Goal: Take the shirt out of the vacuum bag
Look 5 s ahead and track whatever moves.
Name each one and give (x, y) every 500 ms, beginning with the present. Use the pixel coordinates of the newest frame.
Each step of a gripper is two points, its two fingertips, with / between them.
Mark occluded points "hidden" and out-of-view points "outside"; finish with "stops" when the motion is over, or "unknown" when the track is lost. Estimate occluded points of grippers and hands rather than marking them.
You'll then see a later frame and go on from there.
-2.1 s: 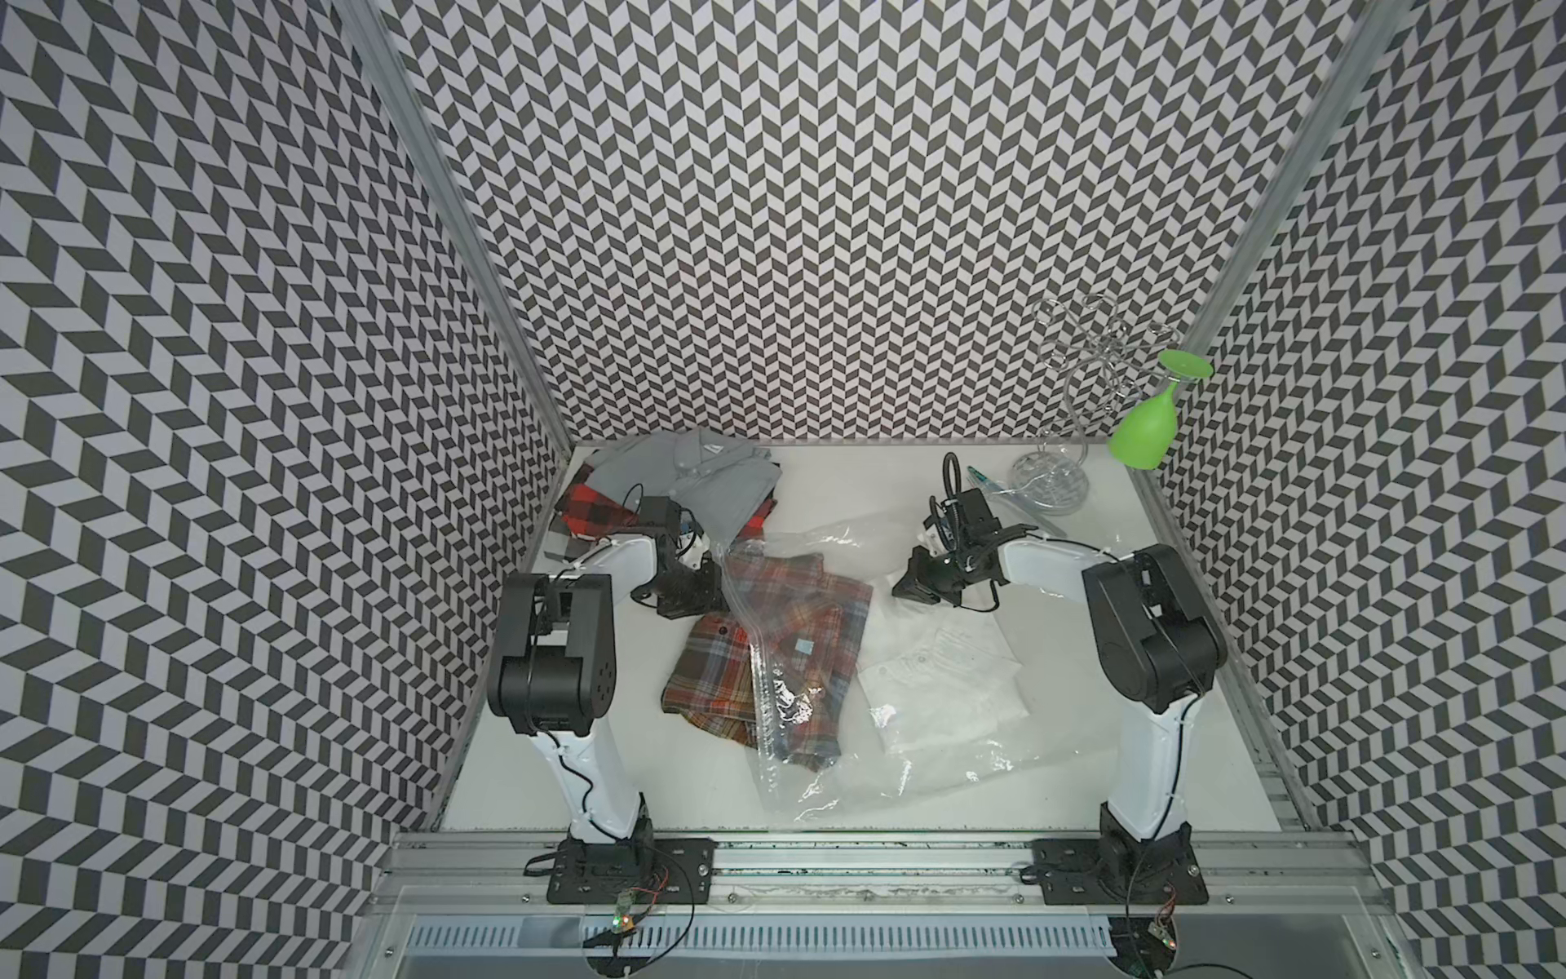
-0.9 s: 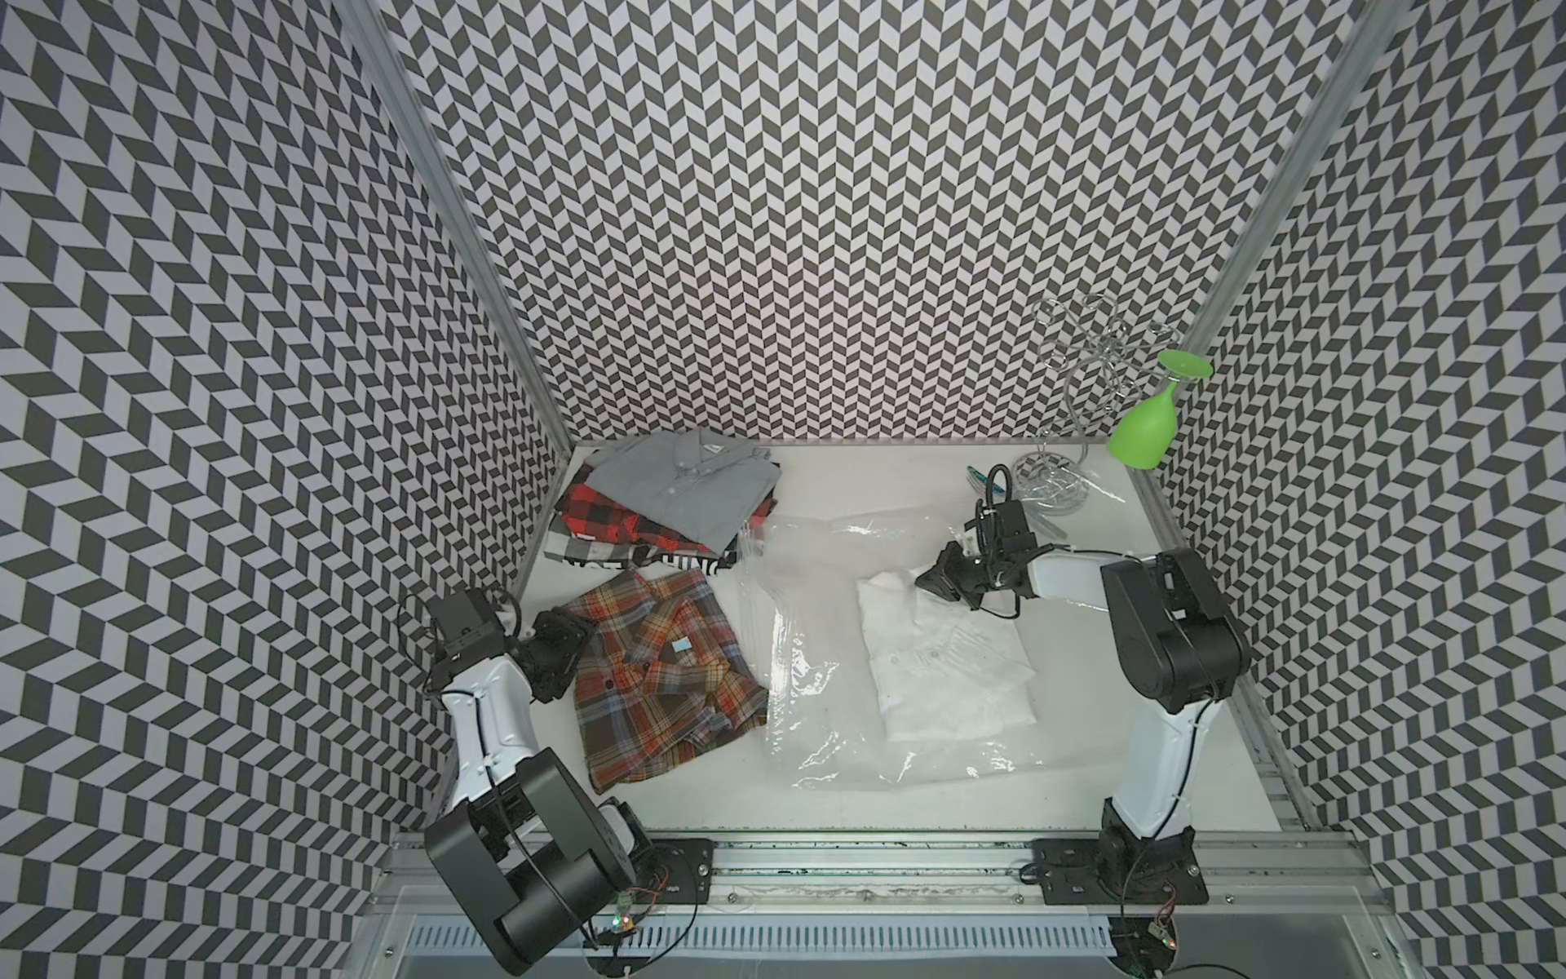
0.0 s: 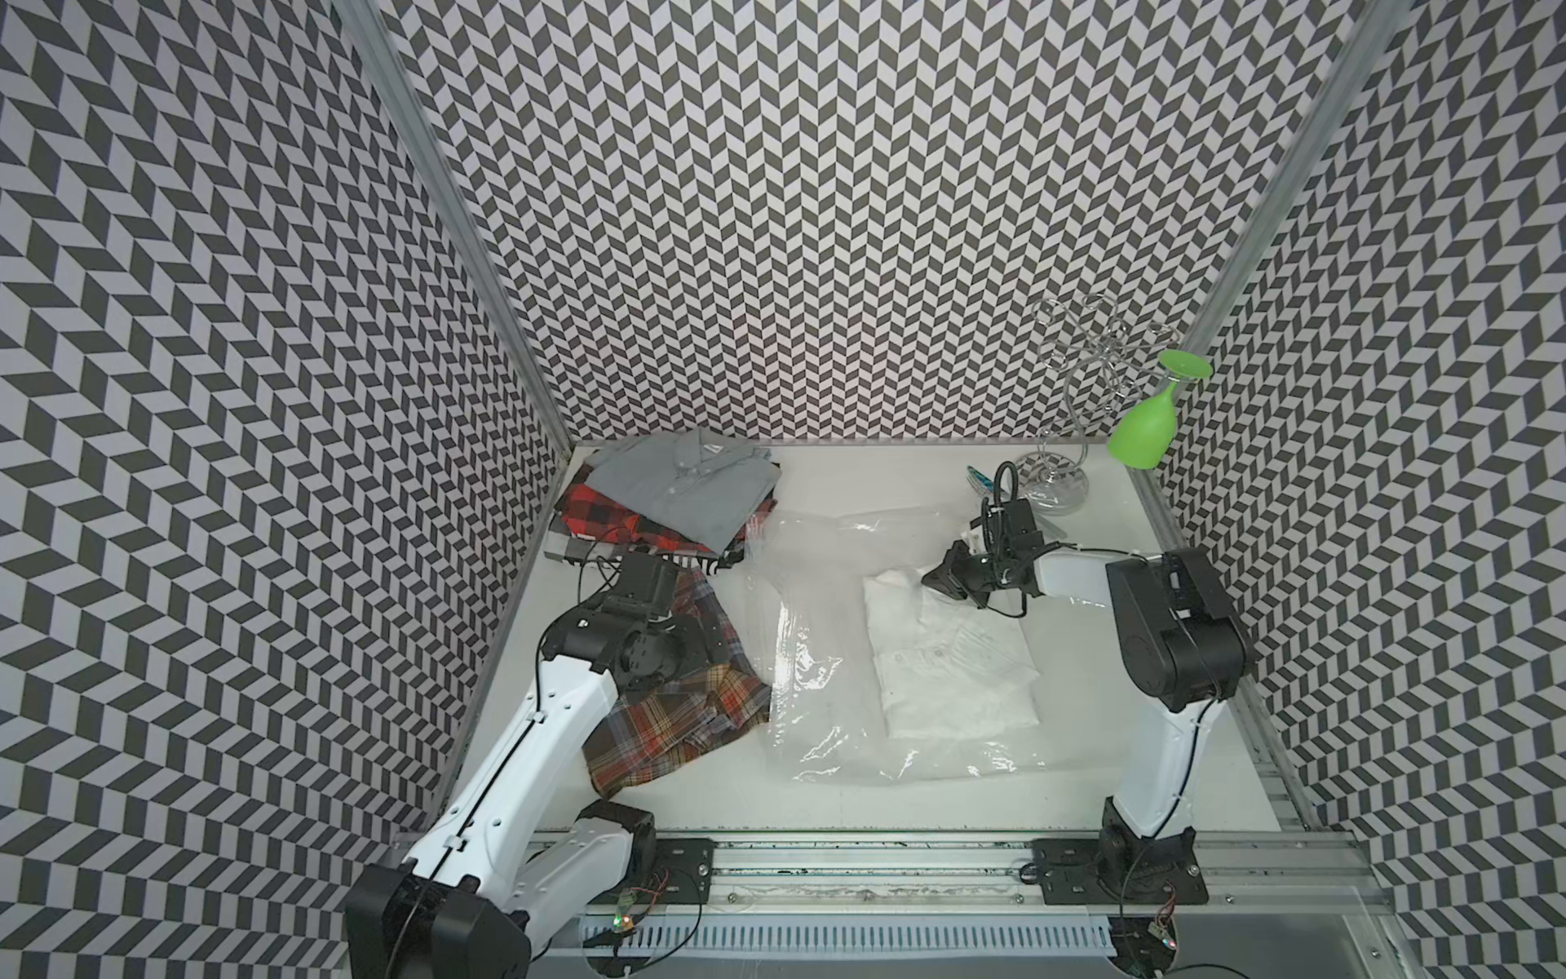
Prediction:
left gripper: (700, 668)/(700, 636) (753, 721)/(757, 685) (770, 732)/(774, 694) (777, 737)/(780, 697) (773, 735)/(780, 693) (767, 720)/(774, 687) (755, 690)/(760, 662) (764, 681)/(767, 648) (778, 688)/(783, 649) (777, 700)/(785, 662) (773, 705)/(782, 672)

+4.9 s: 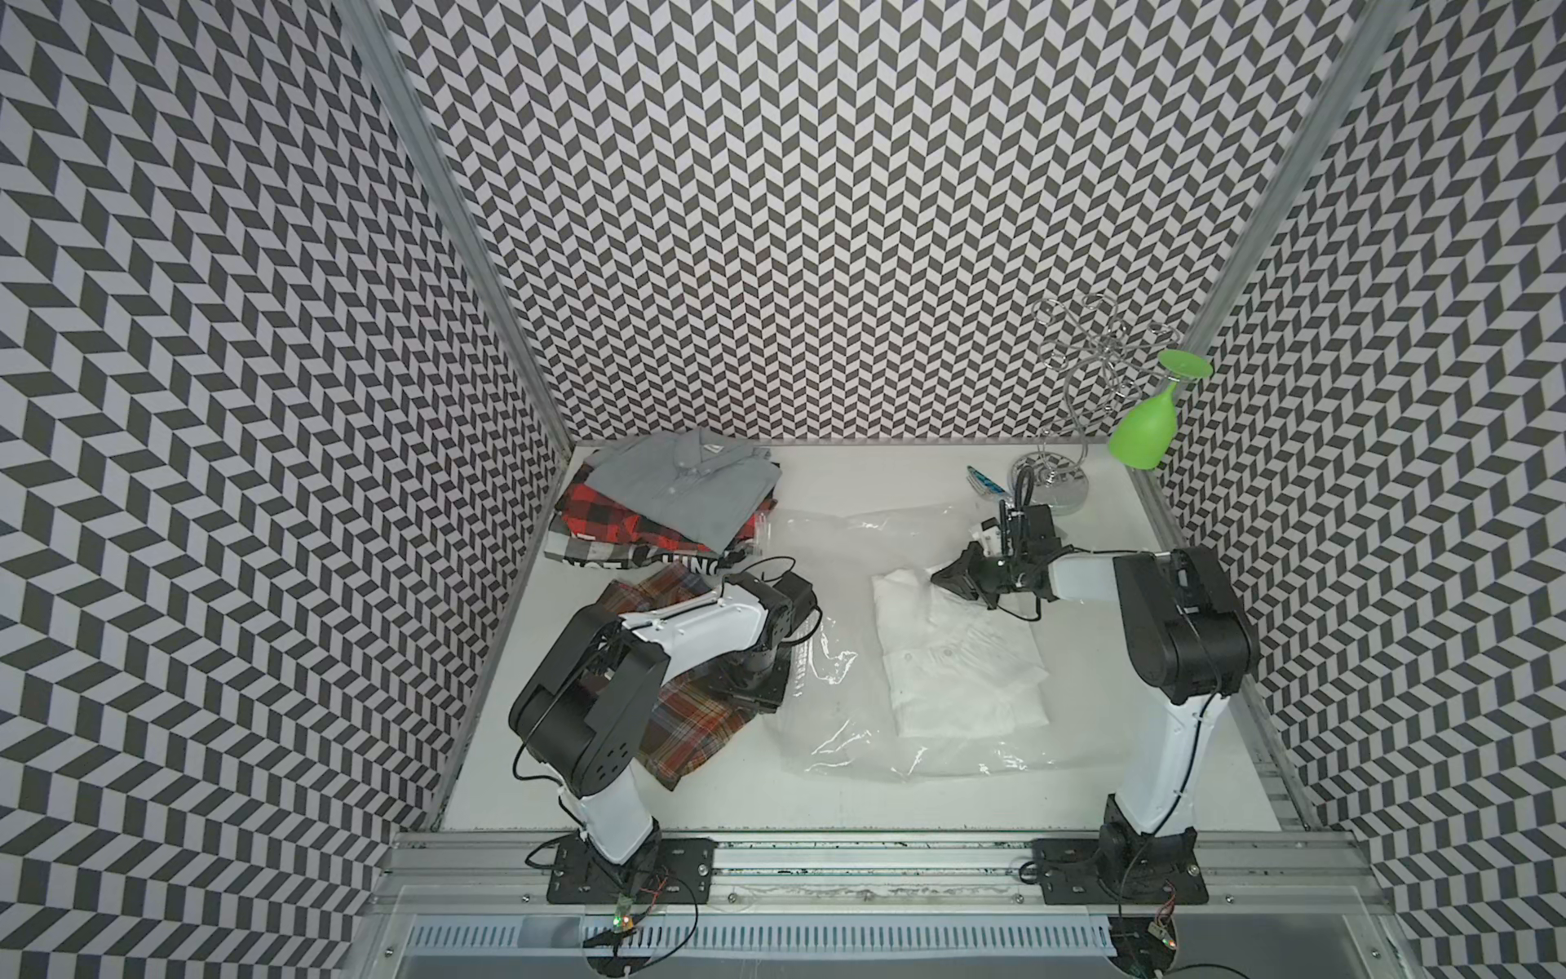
orange plaid shirt: (673, 668) (670, 668) (677, 638) (671, 559) (639, 511) (594, 490) (615, 477) (662, 479) (678, 481) (692, 477) (690, 475)
left gripper: (776, 710)/(786, 673) (761, 685)/(768, 666) (712, 594)/(711, 580) (666, 514)/(661, 500) (621, 464)/(616, 451) (581, 424)/(576, 412) (637, 419)/(634, 408) (717, 438)/(716, 427) (735, 446)/(737, 427) (725, 447)/(726, 414) (688, 515)/(675, 477)

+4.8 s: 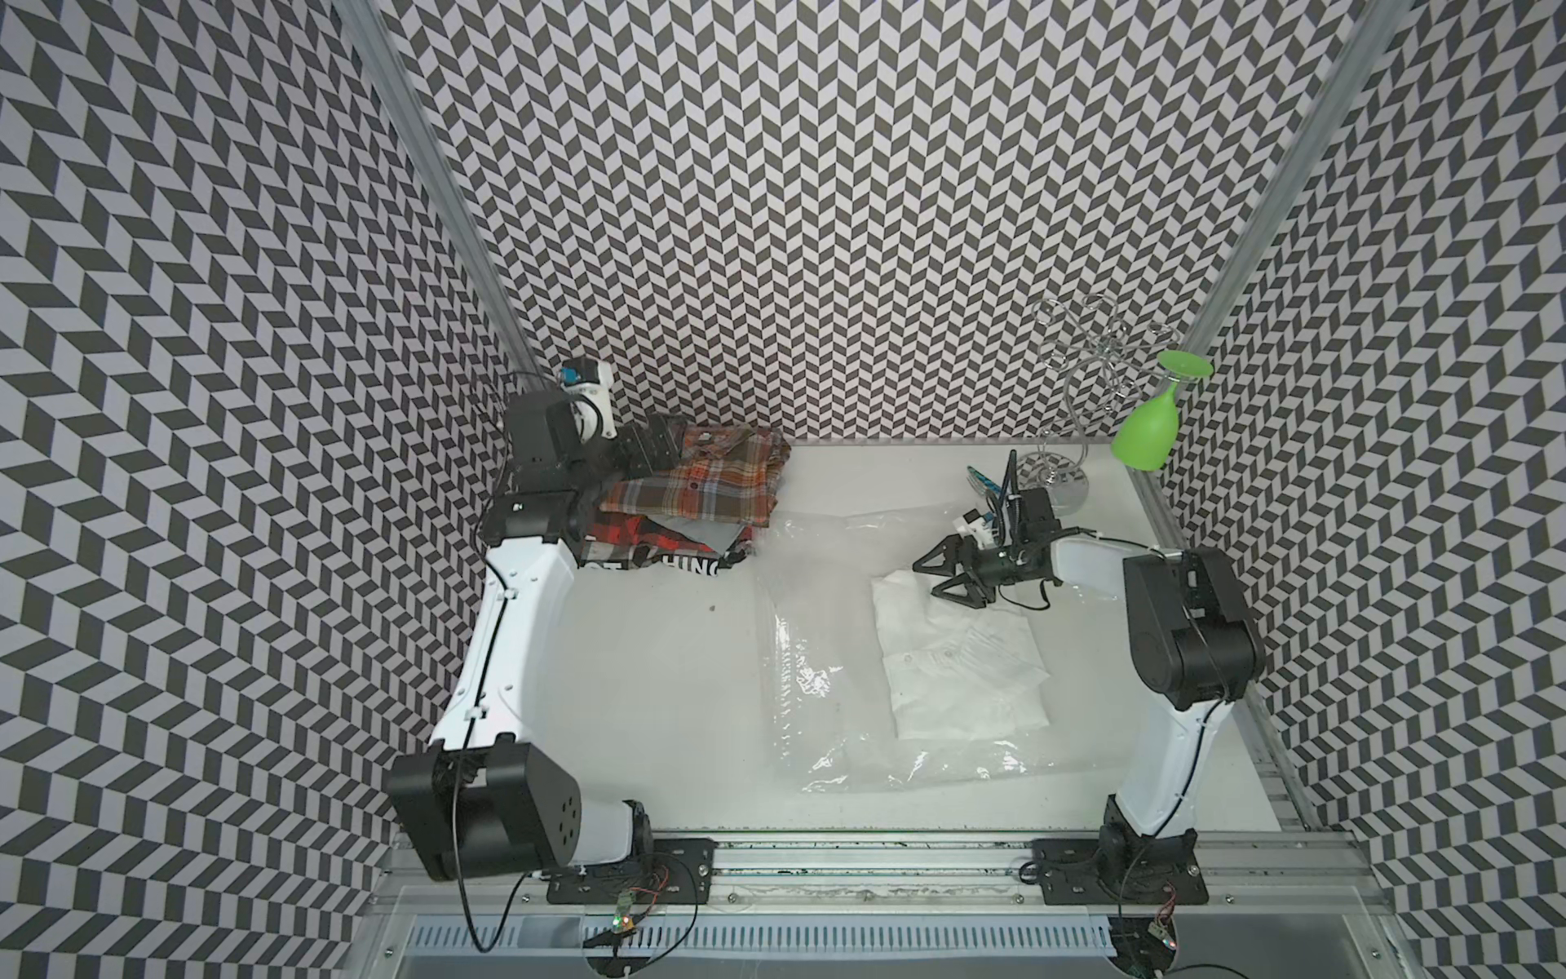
left gripper: (678, 460)/(673, 421) (702, 597)/(678, 560) (788, 653)/(768, 639) (821, 650)/(801, 632) (855, 647)/(833, 625) (812, 656)/(797, 641) (792, 664)/(786, 654) (835, 648)/(828, 636) (874, 634)/(861, 618) (899, 623)/(882, 603) (894, 620)/(885, 596)
right gripper: (932, 592)/(913, 565) (954, 578)/(930, 560) (998, 597)/(976, 583) (1001, 612)/(983, 598) (1003, 626)/(990, 614) stops

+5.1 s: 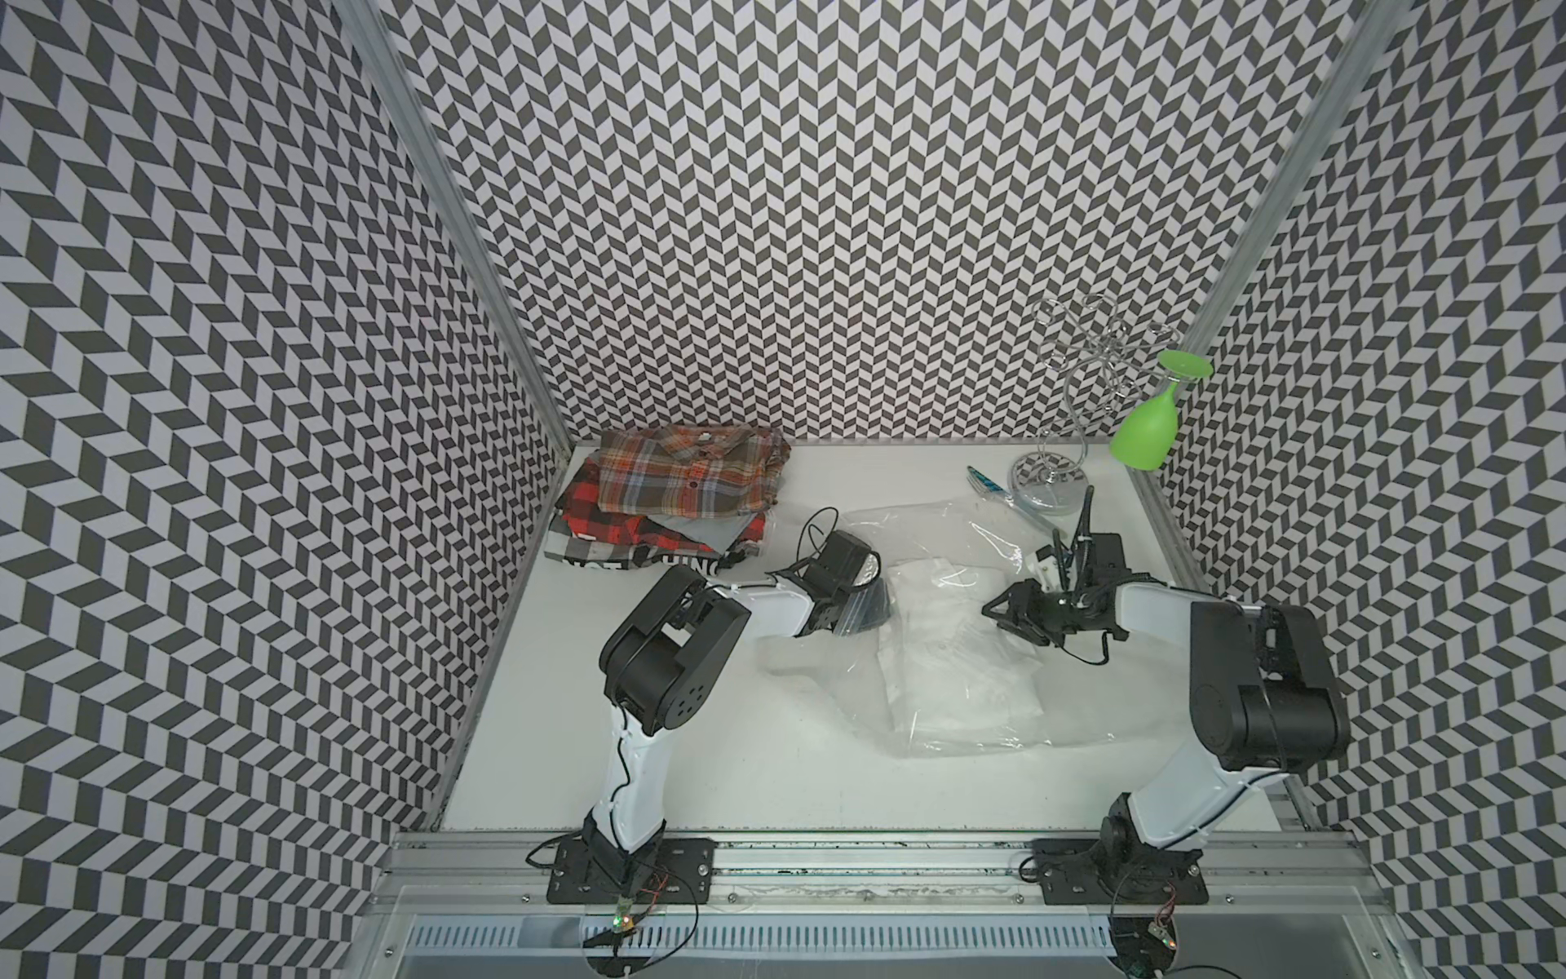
white shirt: (959, 653) (942, 658) (870, 667) (752, 661) (686, 676) (670, 682) (669, 683) (671, 683) (673, 683) (680, 681) (675, 657)
left gripper: (893, 619)/(886, 595) (875, 624)/(870, 610) (802, 641)/(797, 633) (689, 668)/(685, 660) (624, 679)/(620, 670) (632, 579)/(609, 545) (674, 593)/(654, 553) (721, 643)/(711, 601) (769, 693)/(767, 649) (777, 700)/(781, 660) (755, 668)/(761, 635)
right gripper: (996, 624)/(981, 609) (1015, 616)/(995, 596) (1036, 607)/(1016, 585) (1042, 595)/(1023, 573) (1036, 581)/(1019, 557) (1033, 576)/(1016, 551) (1020, 573)/(1000, 549) (1003, 569)/(982, 548) (987, 566)/(963, 546) (979, 568)/(954, 550) (969, 572)/(941, 554)

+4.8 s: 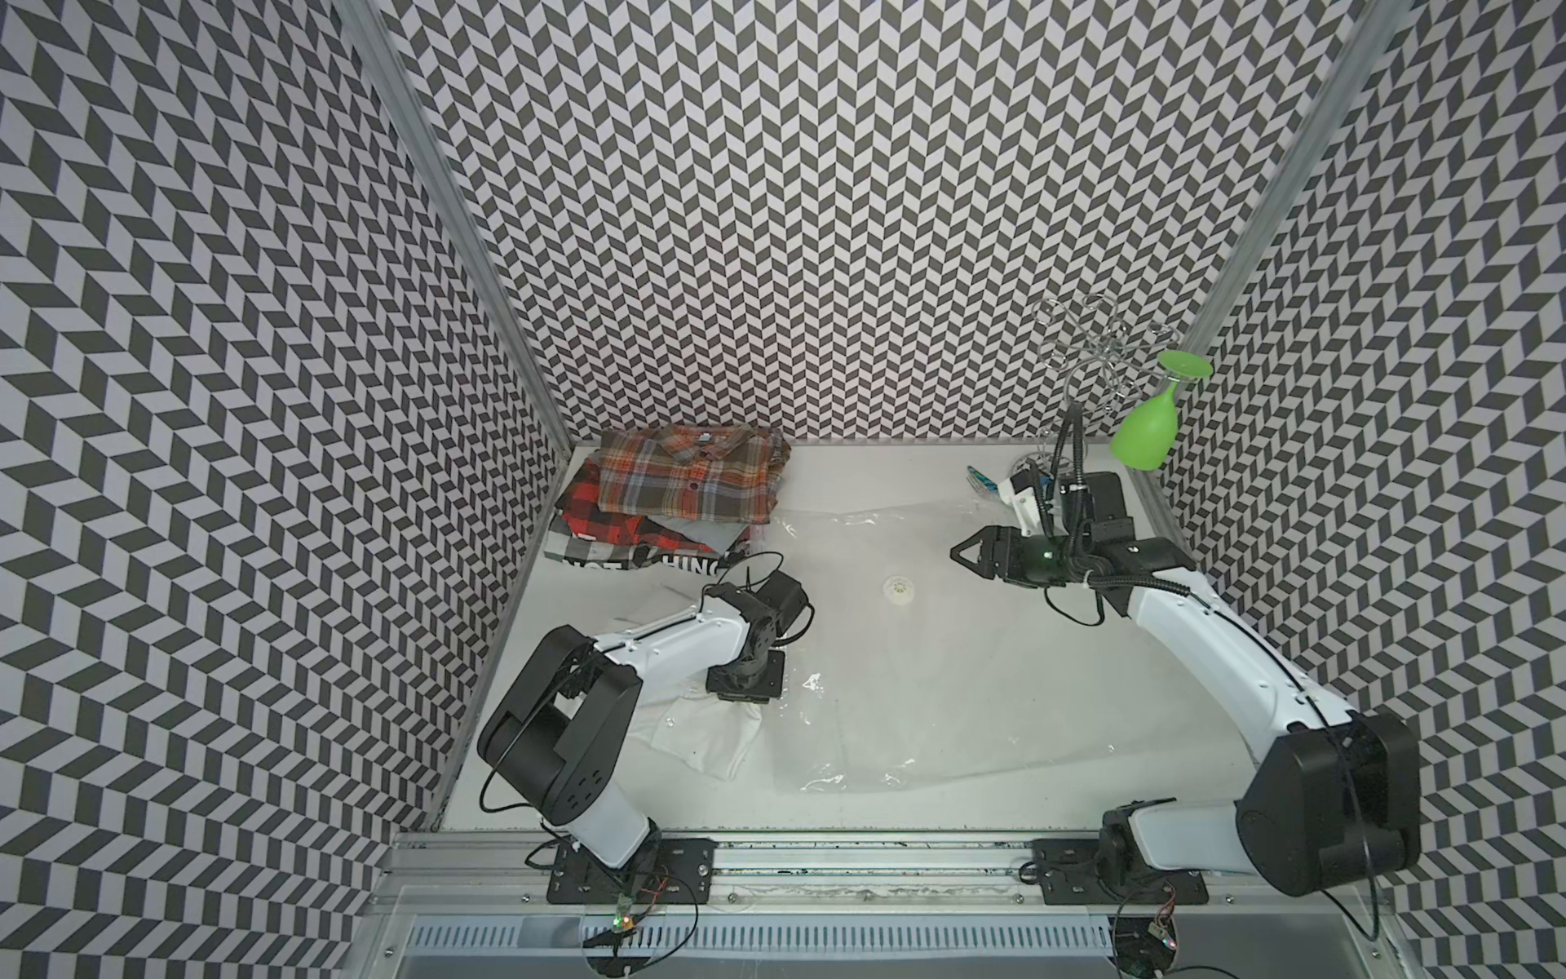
white shirt: (685, 680) (660, 621) (634, 562) (619, 519) (620, 501) (621, 483) (642, 479) (664, 478) (678, 482) stops
left gripper: (776, 698)/(783, 661) (725, 624)/(727, 596) (674, 551)/(672, 531) (642, 498)/(639, 484) (640, 478)/(640, 464) (637, 457)/(641, 445) (669, 458)/(677, 447) (715, 472)/(725, 462) (754, 480)/(773, 453) (736, 409)/(739, 362) (595, 472)/(570, 414)
right gripper: (976, 570)/(949, 553) (959, 575)/(929, 556) (942, 580)/(908, 559) (930, 585)/(893, 563) (924, 592)/(886, 571) (919, 598)/(880, 579) (918, 603)/(878, 584) (918, 612)/(878, 593) (920, 614)/(881, 595) (923, 600)/(881, 578) (957, 558)/(930, 529)

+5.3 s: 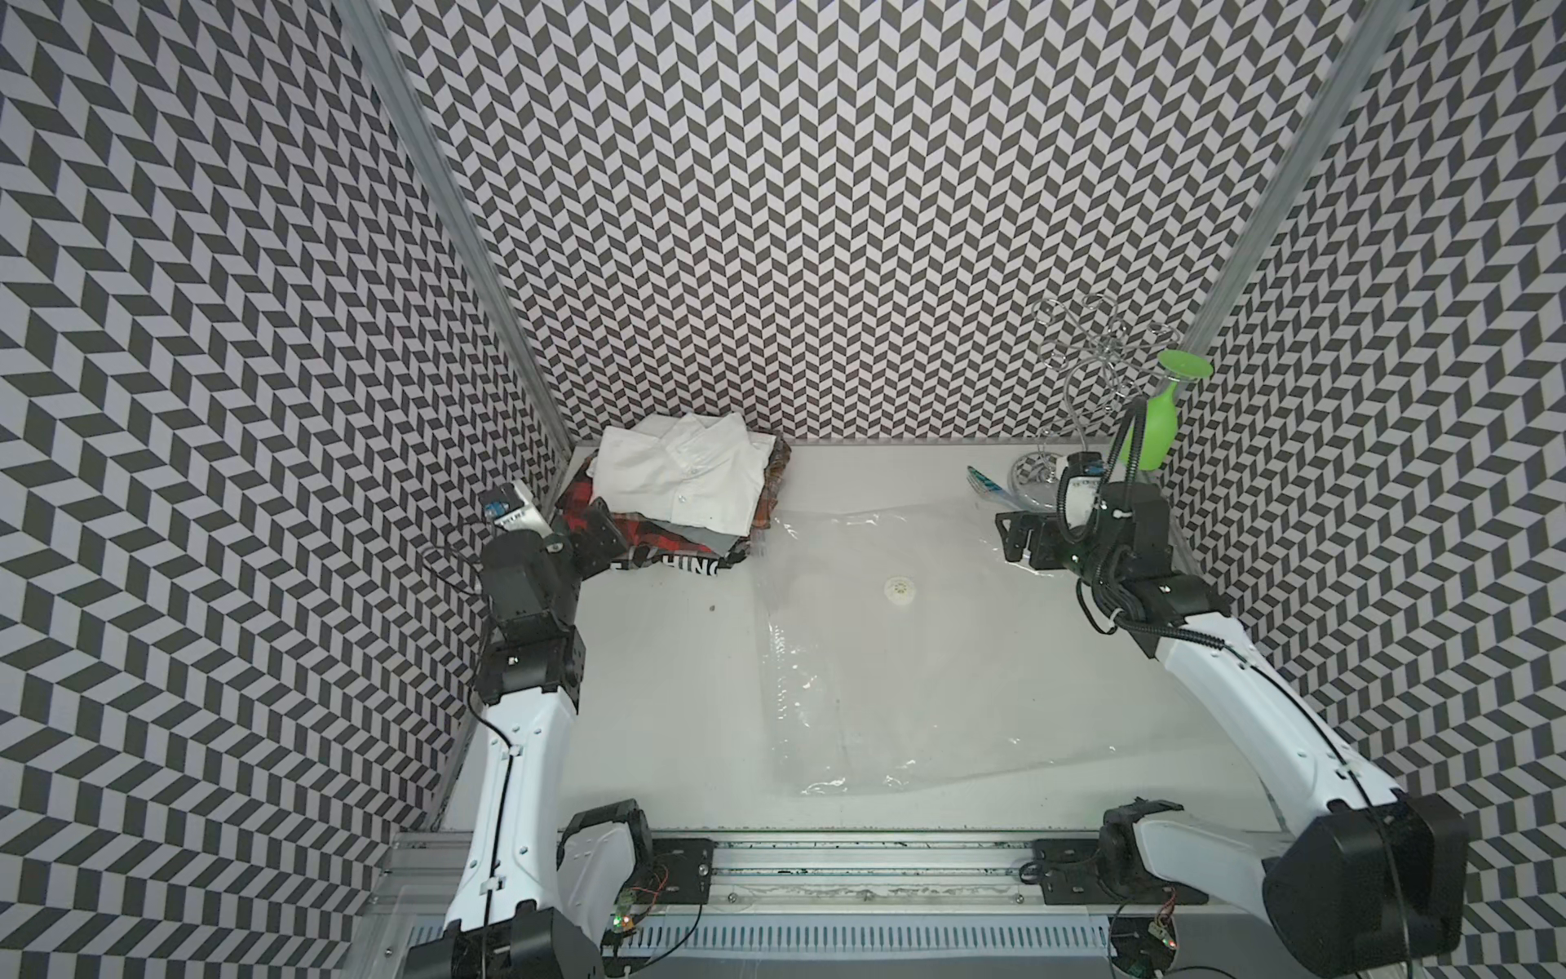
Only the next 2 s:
left gripper: (624, 551)/(599, 499) (656, 629)/(629, 575) (688, 622)/(673, 568) stops
right gripper: (1008, 558)/(996, 516) (1042, 600)/(1050, 556) (1045, 612)/(1060, 563) (1028, 602)/(1040, 556) (1028, 597)/(1042, 548)

